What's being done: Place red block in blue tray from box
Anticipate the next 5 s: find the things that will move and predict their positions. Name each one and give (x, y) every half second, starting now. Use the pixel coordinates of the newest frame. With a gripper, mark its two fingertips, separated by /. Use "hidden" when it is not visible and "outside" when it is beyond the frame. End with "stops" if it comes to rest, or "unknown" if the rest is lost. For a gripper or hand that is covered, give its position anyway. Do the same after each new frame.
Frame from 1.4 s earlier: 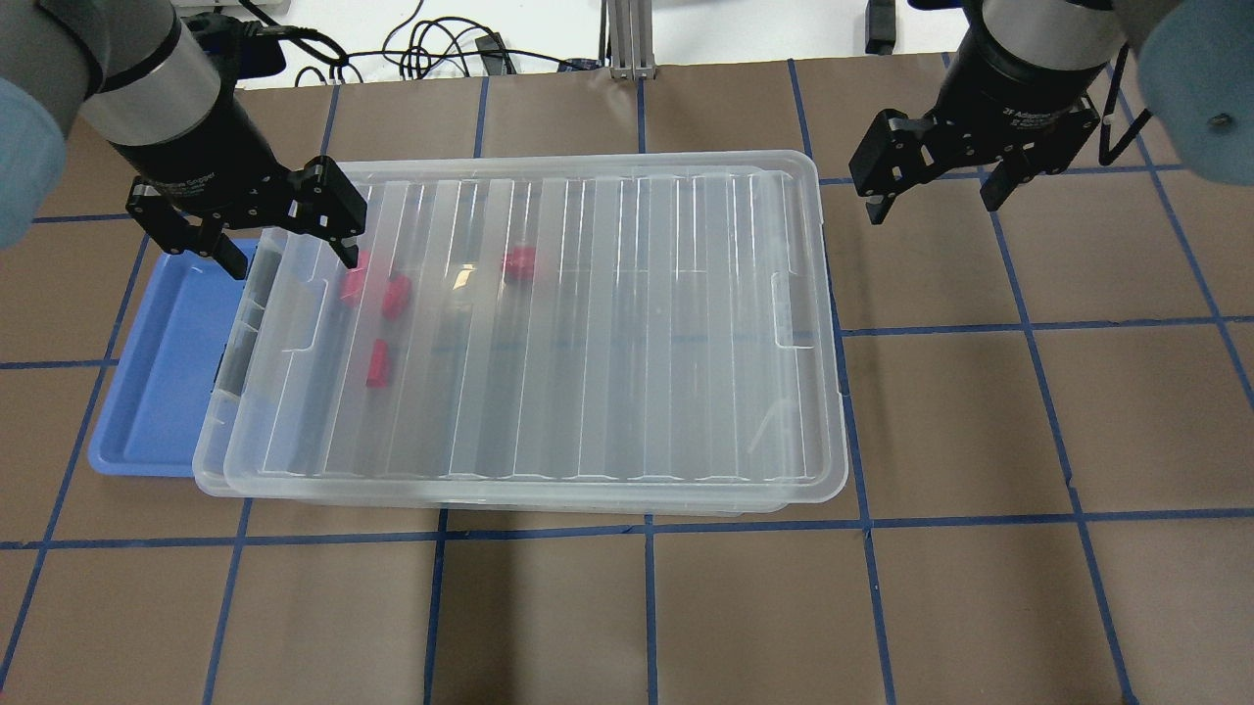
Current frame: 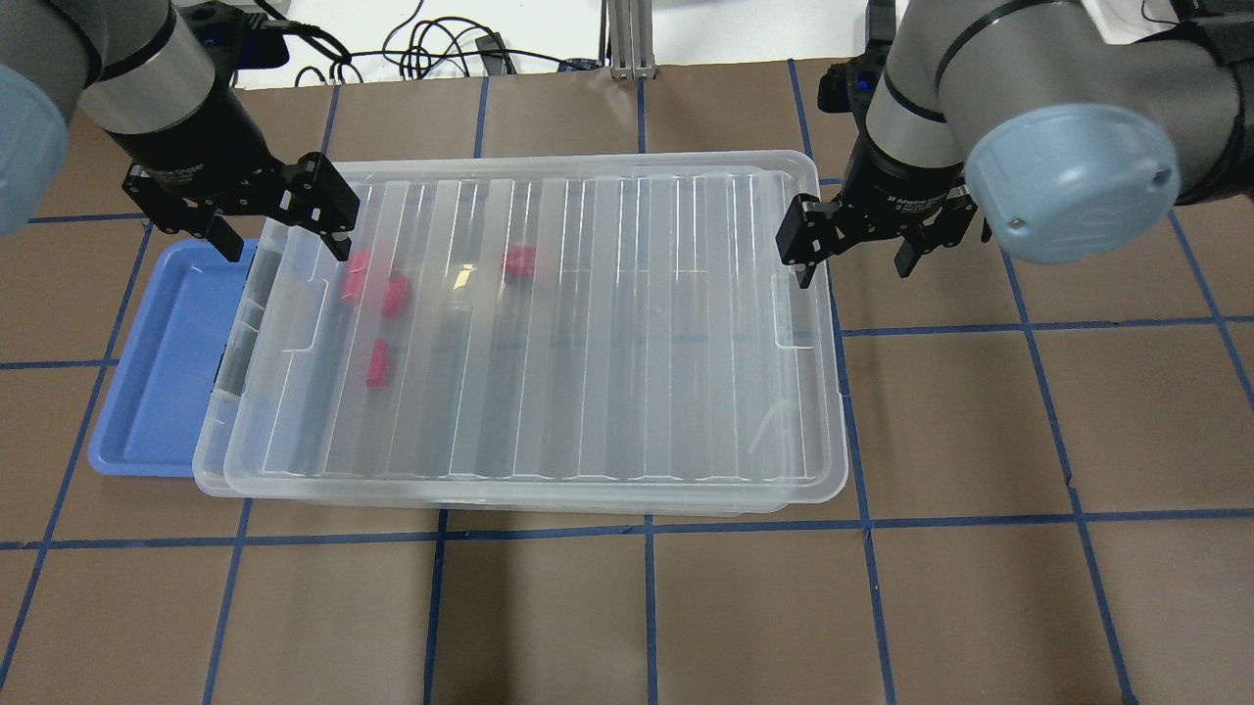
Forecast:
clear plastic box lid: (545, 323) (558, 322) (571, 322) (597, 320) (664, 318) (714, 316) (755, 315) stops
robot's left gripper: (245, 255)/(343, 253) (247, 262)/(344, 261) (250, 265)/(346, 264) (252, 264)/(349, 263) (253, 265)/(349, 263) (237, 268)/(330, 264) (250, 270)/(333, 273) (275, 302)/(352, 304) (300, 328)/(365, 330) (316, 344)/(378, 346) (334, 367)/(393, 369)
robot's right gripper: (807, 276)/(898, 268) (794, 308)/(878, 300) (822, 311)/(906, 298) (872, 308)/(958, 286) (928, 303)/(1017, 280) (972, 299)/(1063, 277) (1011, 299)/(1106, 280) (1012, 290)/(1107, 272) (987, 249)/(1090, 239) (915, 221)/(1027, 218) (884, 216)/(996, 212)

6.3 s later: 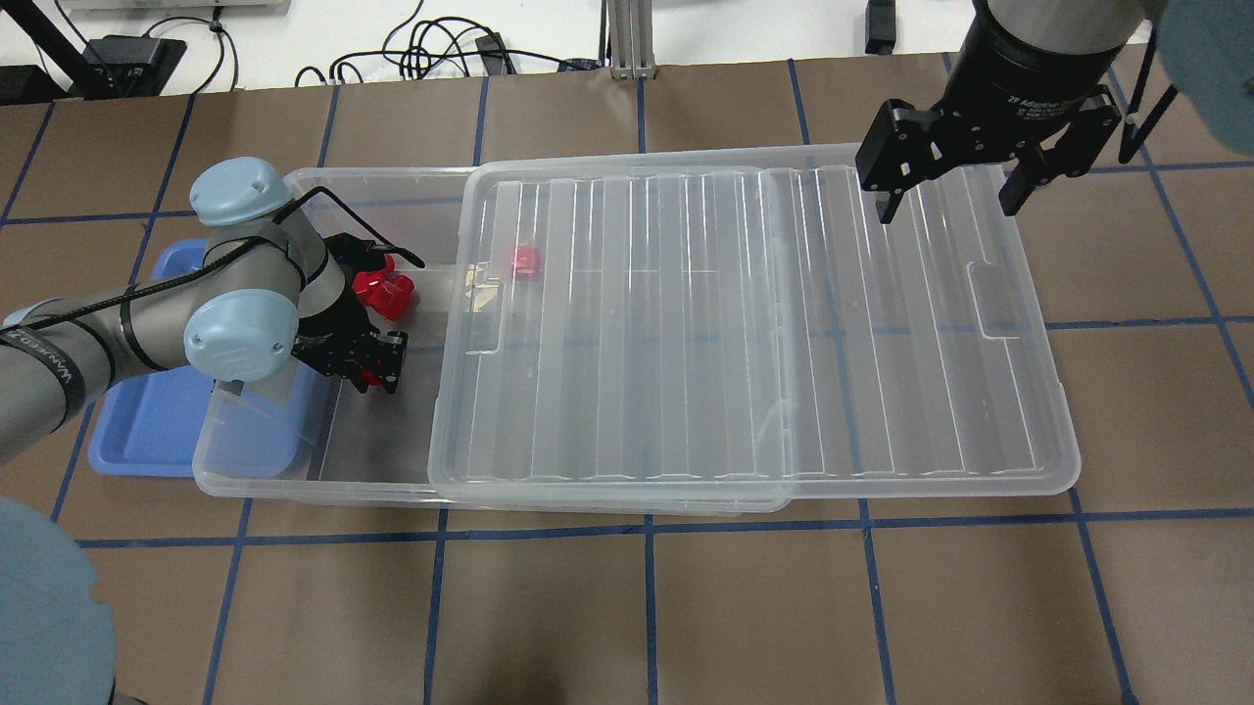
clear plastic box lid: (756, 317) (756, 317) (756, 317) (756, 317) (756, 317) (756, 317) (756, 317) (756, 317) (756, 317) (720, 318) (663, 319)
red block: (372, 364) (364, 349) (342, 312) (273, 253) (187, 215) (149, 247) (178, 285) (204, 313) (207, 326) (210, 331) (213, 335)
robot's left gripper: (362, 388)/(399, 388) (364, 365)/(388, 364) (338, 326)/(364, 325) (279, 261)/(308, 259) (174, 241)/(203, 237) (129, 274)/(154, 272) (172, 312)/(194, 310) (194, 337)/(215, 334) (195, 355)/(216, 351) stops
robot's right gripper: (886, 211)/(999, 206) (887, 211)/(1000, 206) (888, 213)/(1001, 208) (886, 212)/(999, 207) (887, 211)/(1000, 206) (965, 203)/(1073, 189) (1066, 273)/(1161, 261) (1065, 314)/(1153, 302) (1052, 327)/(1137, 317) (1022, 327)/(1106, 318) (958, 321)/(1042, 315)

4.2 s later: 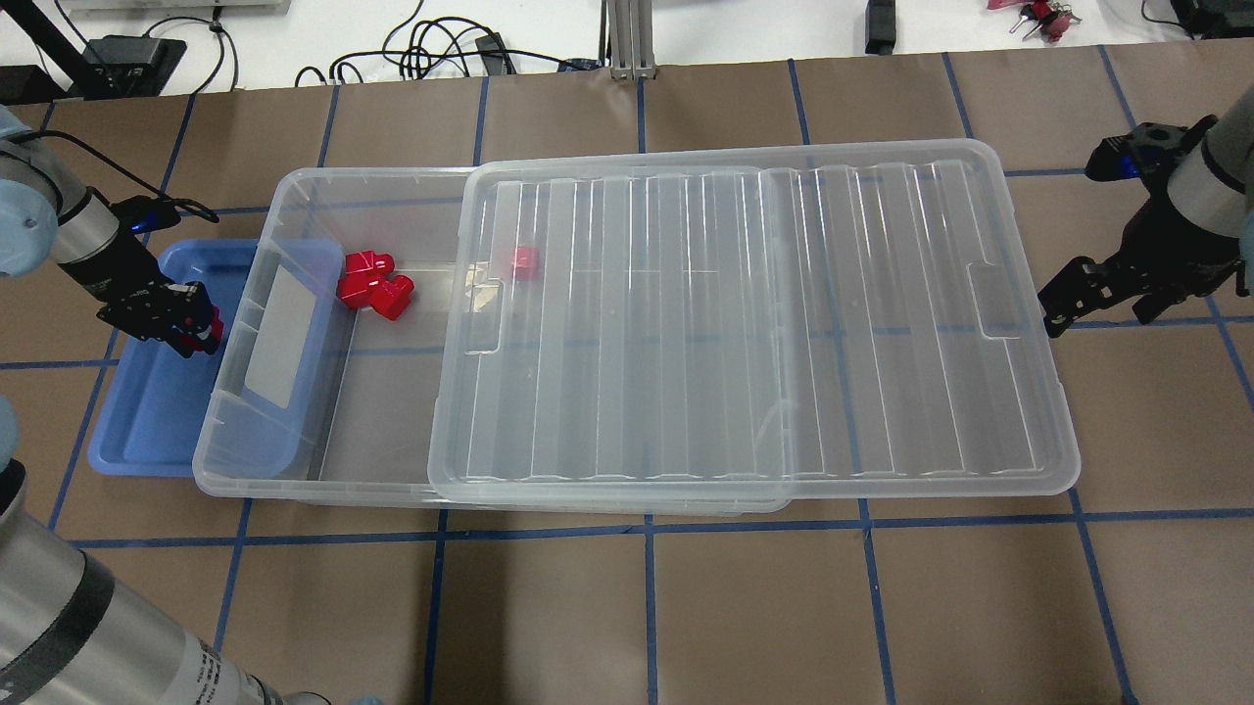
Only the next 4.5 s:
clear plastic box lid: (756, 317) (700, 318) (643, 320) (602, 321) (562, 323) (549, 324) stops
robot's left gripper: (197, 356)/(217, 353) (201, 357)/(221, 353) (204, 360)/(225, 356) (175, 355)/(231, 344) (128, 310)/(190, 301) (111, 212)/(190, 204) (193, 173)/(286, 170) (237, 226)/(334, 221) (266, 242)/(365, 241) (249, 235)/(348, 233)
robot's right gripper: (1045, 328)/(1130, 318) (1002, 325)/(1086, 316) (935, 319)/(1020, 314) (883, 314)/(969, 311) (854, 316)/(938, 312) (841, 317)/(925, 313) (854, 278)/(944, 273) (842, 237)/(948, 232) (840, 234)/(950, 228) (848, 216)/(958, 209)

